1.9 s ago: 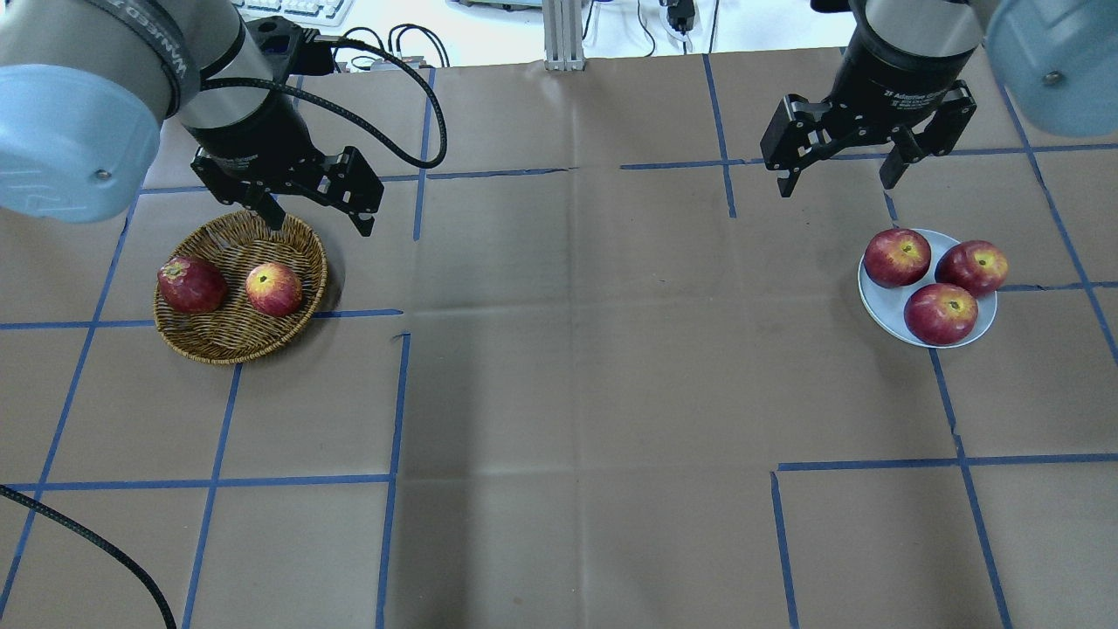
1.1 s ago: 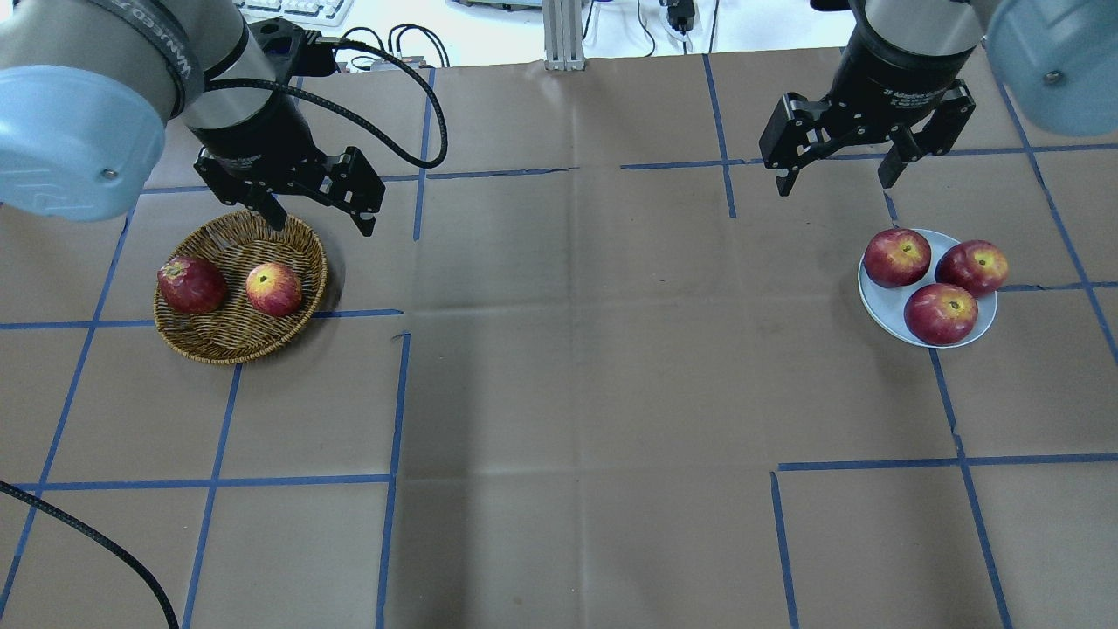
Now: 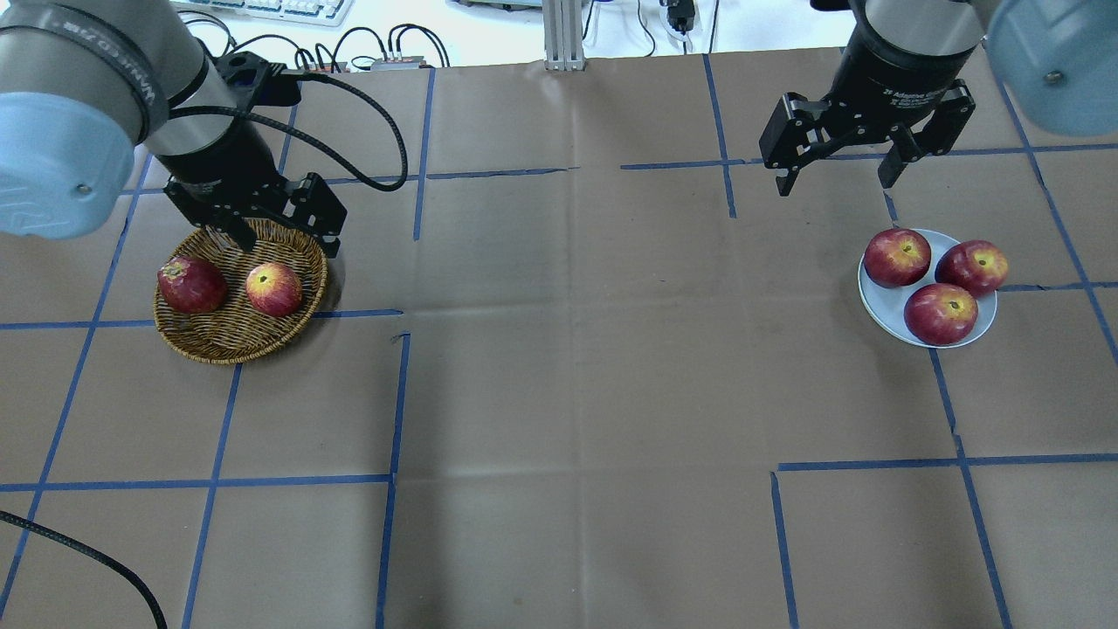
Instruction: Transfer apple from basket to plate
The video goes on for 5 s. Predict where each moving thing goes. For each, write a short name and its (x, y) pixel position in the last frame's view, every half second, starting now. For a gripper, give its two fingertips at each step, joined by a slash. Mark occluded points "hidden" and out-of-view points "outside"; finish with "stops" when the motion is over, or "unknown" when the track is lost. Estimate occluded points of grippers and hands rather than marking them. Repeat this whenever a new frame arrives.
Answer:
red-yellow apple: (272, 288) (272, 288) (272, 288) (272, 288) (272, 289) (269, 292) (267, 292) (279, 260) (379, 250) (477, 261) (590, 285)
robot's left gripper: (256, 245)/(333, 250) (209, 251)/(275, 260) (213, 260)/(274, 269) (226, 275)/(283, 281) (240, 288)/(295, 290) (244, 287)/(298, 289) (252, 289)/(298, 291) (264, 263)/(300, 263) (383, 256)/(421, 252) (520, 275)/(556, 266) (568, 291)/(603, 284)

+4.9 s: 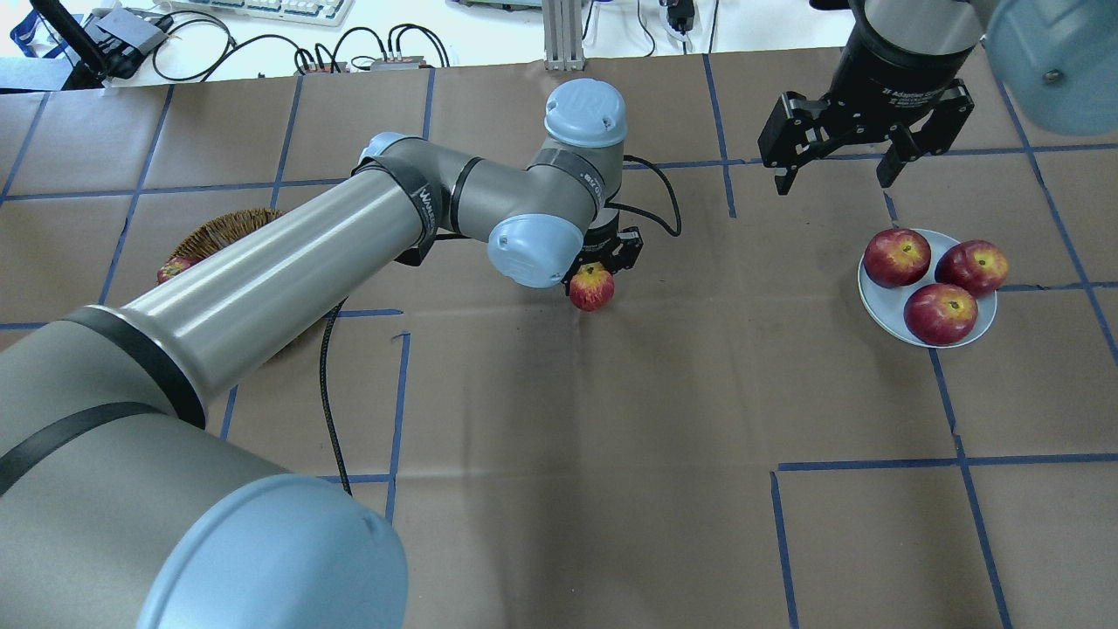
robot's left gripper: (567, 289)/(602, 282) (566, 297)/(602, 291) (562, 297)/(598, 291) (556, 298)/(601, 290) (528, 273)/(590, 263) (409, 212)/(480, 210) (285, 211)/(364, 211) (264, 225)/(345, 225) stops
robot's right gripper: (784, 186)/(877, 180) (783, 186)/(877, 180) (784, 186)/(877, 180) (786, 180)/(880, 174) (784, 180)/(878, 174) (771, 170)/(863, 166) (676, 166)/(757, 165) (581, 202)/(652, 203) (550, 263)/(613, 262) (558, 293)/(617, 291) (565, 294)/(611, 292)

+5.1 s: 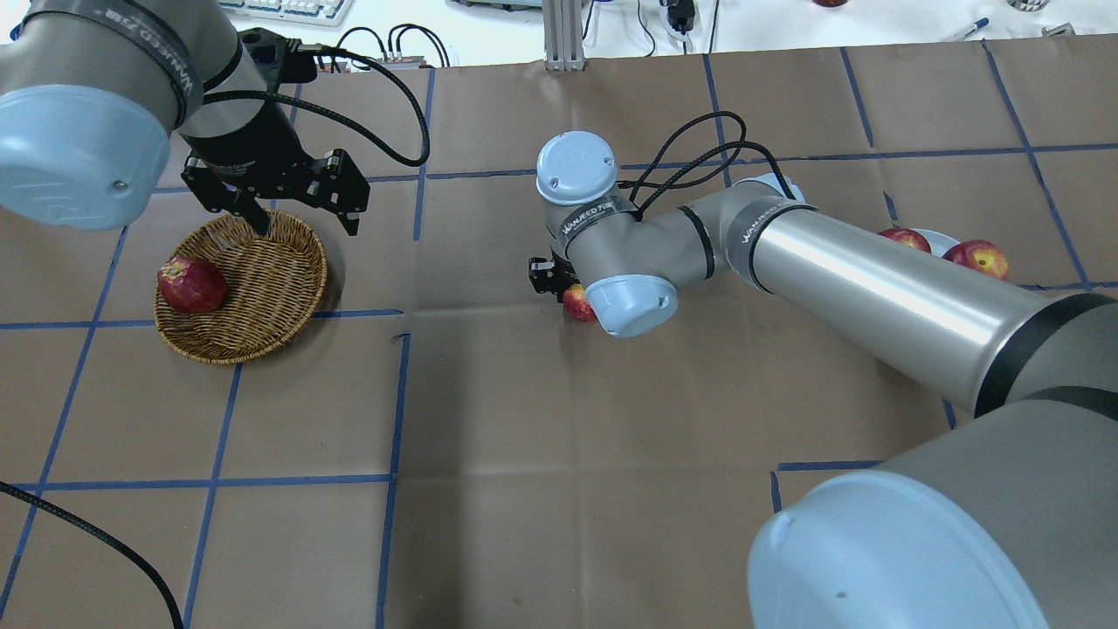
red-yellow apple: (587, 295) (611, 240) (759, 183) (944, 180) (994, 233) (986, 242) (970, 245) (959, 248) (957, 252) stops
robot's right gripper: (567, 291)/(609, 290) (585, 241)/(624, 240) (732, 181)/(773, 175) (915, 186)/(953, 175) (970, 242)/(1006, 231) (949, 258)/(987, 247) (930, 251)/(966, 240) (931, 250)/(969, 239) (928, 255)/(972, 242) (937, 234)/(1001, 214) (932, 171)/(1001, 150)

